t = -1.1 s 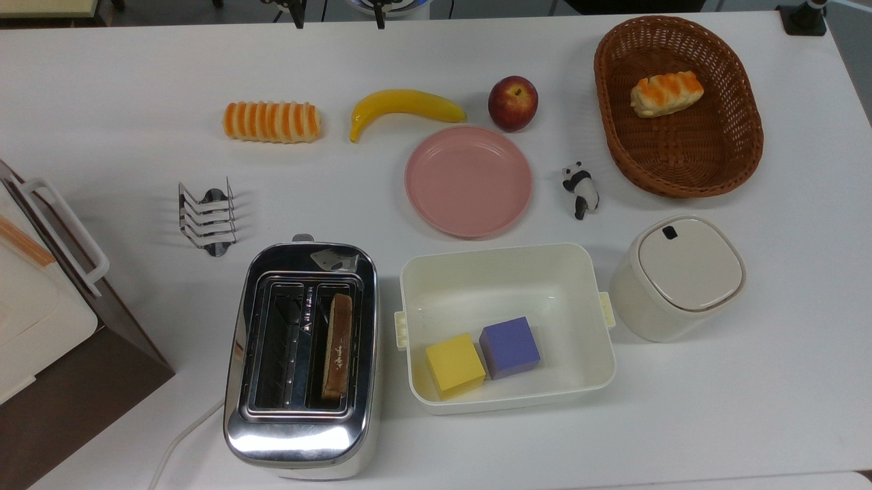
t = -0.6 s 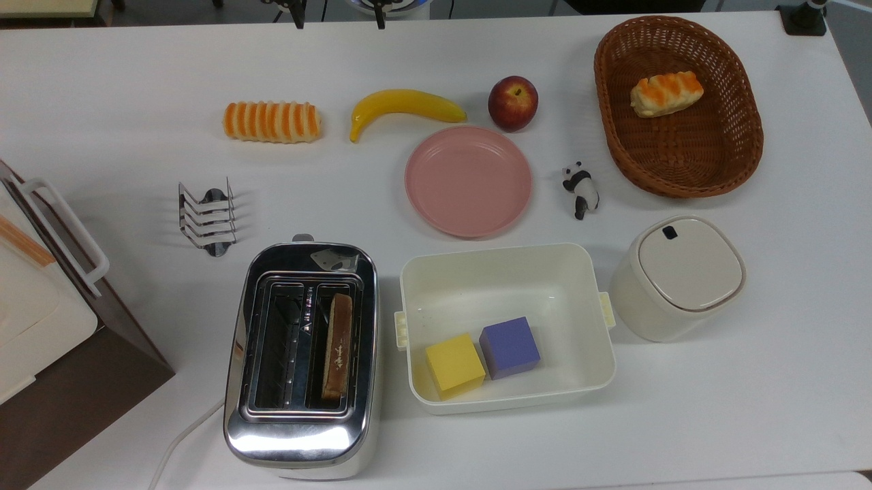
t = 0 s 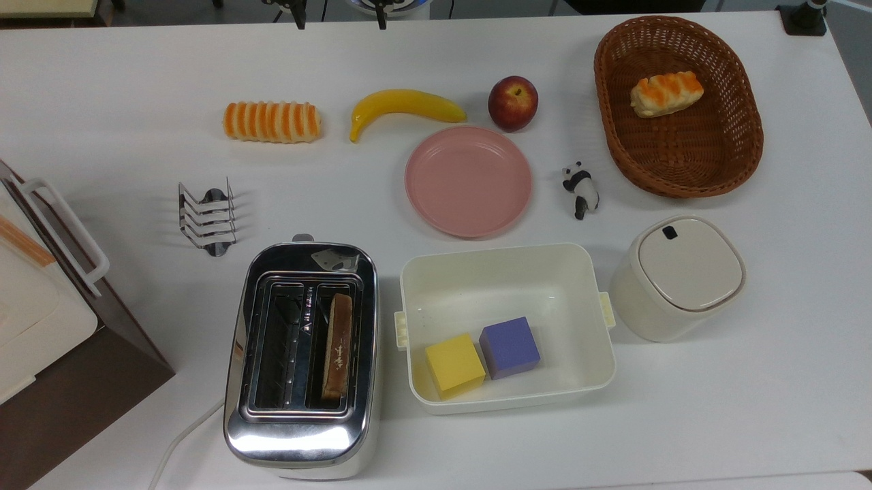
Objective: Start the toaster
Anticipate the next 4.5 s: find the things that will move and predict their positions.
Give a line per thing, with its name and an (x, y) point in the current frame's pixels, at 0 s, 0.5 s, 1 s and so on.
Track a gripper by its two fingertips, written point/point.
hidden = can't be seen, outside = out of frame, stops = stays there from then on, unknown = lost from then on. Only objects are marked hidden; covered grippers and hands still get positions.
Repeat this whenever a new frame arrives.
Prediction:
gripper: (307, 25)/(380, 25) (308, 30)/(382, 30) (307, 66)/(381, 66) (294, 115)/(360, 118) (306, 192)/(308, 192) (312, 237)/(312, 237) (315, 257)/(315, 257) (302, 241)/(303, 241) (305, 124)/(329, 126) (316, 80)/(391, 78)

